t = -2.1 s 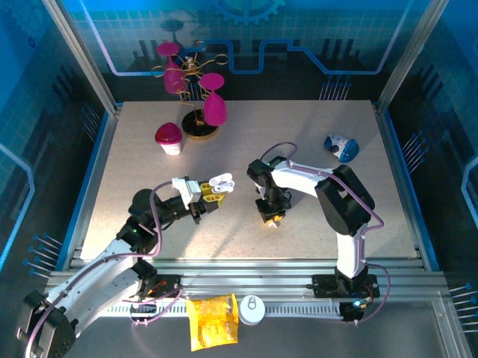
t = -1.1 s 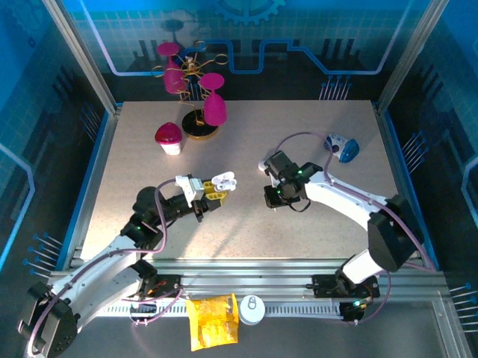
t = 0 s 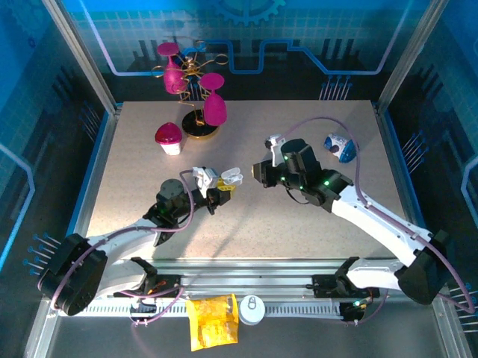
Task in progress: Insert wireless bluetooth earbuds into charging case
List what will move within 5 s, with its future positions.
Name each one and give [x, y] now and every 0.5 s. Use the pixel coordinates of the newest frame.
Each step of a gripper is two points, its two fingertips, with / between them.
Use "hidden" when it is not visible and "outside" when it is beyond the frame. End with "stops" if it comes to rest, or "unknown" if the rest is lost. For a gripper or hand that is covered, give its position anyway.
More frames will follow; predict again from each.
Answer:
white earbud charging case: [232, 177] [230, 176] [228, 175] [228, 175] [228, 175] [228, 175] [220, 168] [185, 157] [162, 161] [161, 167] [163, 169]
white wireless earbud: hidden hidden hidden hidden hidden hidden [225, 169] [195, 154] hidden [165, 171] [167, 174]
robot's left gripper: [232, 181]/[235, 185] [232, 181]/[235, 185] [230, 179]/[233, 182] [230, 178]/[233, 182] [230, 179]/[233, 182] [231, 179]/[234, 183] [225, 174]/[228, 177] [185, 160]/[190, 161] [161, 161]/[165, 159] [154, 157]/[158, 154] [162, 157]/[164, 154]
robot's right gripper: [255, 165]/[259, 164] [237, 164]/[241, 162] [235, 165]/[239, 164] [235, 165]/[239, 163] [233, 165]/[238, 163] [235, 163]/[248, 159] [252, 169]/[267, 167] [229, 182]/[245, 177] [188, 191]/[204, 182] [167, 188]/[182, 181] [188, 182]/[204, 176]

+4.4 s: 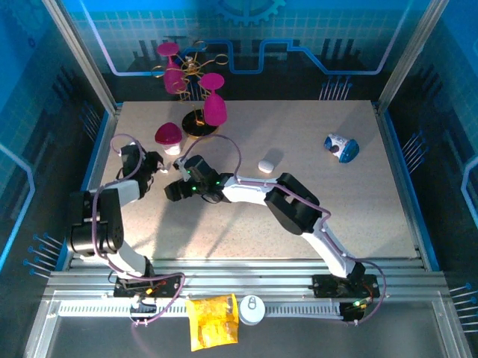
white earbud charging case: [161, 166] [162, 169] [164, 171] [169, 173] [175, 167] [170, 163] [167, 165] [168, 163] [192, 165] [223, 175] [231, 182]
white wireless earbud: [165, 171] [166, 173] [168, 176] [173, 181] [184, 188] hidden hidden hidden hidden [243, 204] [243, 204]
robot's left gripper: [154, 158]/[157, 155] [161, 157]/[163, 153] [166, 160]/[167, 157] [175, 172]/[177, 169] [186, 177]/[188, 173] [170, 167]/[173, 164] [168, 169]/[171, 166] [169, 167]/[173, 165] [193, 167]/[197, 167] [224, 178]/[227, 182] [230, 186]/[231, 190]
robot's right gripper: [167, 188]/[182, 181] [185, 187]/[200, 181] [194, 179]/[209, 173] [195, 180]/[211, 175] [201, 179]/[216, 174] [190, 188]/[200, 184] [188, 189]/[194, 186] [207, 197]/[212, 194] [246, 206]/[255, 201] [238, 183]/[252, 171] [235, 180]/[247, 170]

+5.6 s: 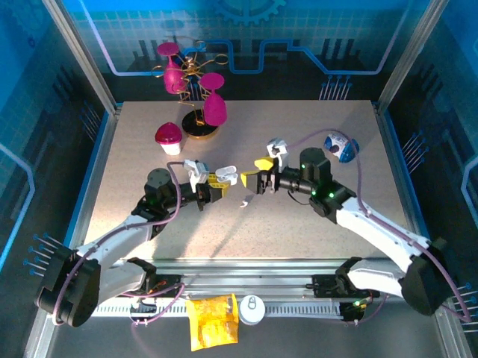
white earbud charging case: [226, 176] [220, 173] [214, 171] [215, 172] [217, 175] [223, 182] [228, 189] stops
white wireless earbud: [243, 204] [243, 204] [243, 204] hidden hidden [250, 183] [232, 187] [234, 191] stops
robot's left gripper: [227, 180]/[229, 184] [215, 173]/[219, 177] [214, 174]/[218, 179] [215, 175]/[218, 179] [217, 177]/[220, 182] [223, 185]/[225, 189] [228, 192]/[229, 197] stops
robot's right gripper: [243, 172]/[256, 162] [255, 195]/[267, 197] [245, 199]/[253, 200] [244, 202]/[250, 202] [246, 201]/[249, 201] [253, 183]/[256, 181] [236, 180]/[238, 177] [238, 184]/[240, 181] [237, 186]/[239, 183] [236, 190]/[240, 182] [242, 174]/[257, 159]

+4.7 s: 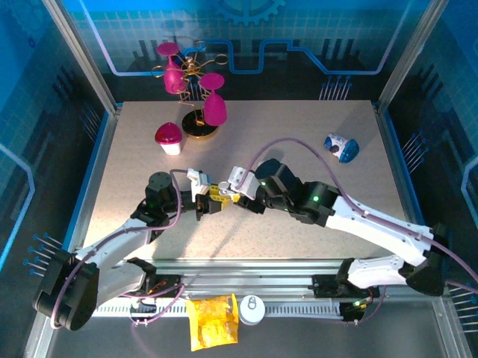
white earbud charging case: [229, 189] [231, 193] [232, 195] [233, 197] [237, 195] [252, 191] [267, 187] [270, 190] stops
robot's left gripper: [229, 193]/[230, 198] [230, 194]/[231, 199] [232, 196]/[232, 202] [232, 195]/[233, 201] [235, 195]/[235, 201] [236, 193]/[236, 206] [229, 183]/[239, 210] [228, 186]/[240, 211] [204, 171]/[225, 189] [162, 168]/[187, 173] [157, 166]/[182, 167]
robot's right gripper: [235, 193]/[242, 179] [241, 168]/[257, 158] [239, 180]/[254, 173] [239, 190]/[251, 179] [240, 202]/[246, 189] [241, 199]/[242, 195] [269, 182]/[272, 182] [270, 191]/[275, 192] [277, 175]/[297, 177] [318, 171]/[345, 171] [310, 170]/[335, 169]

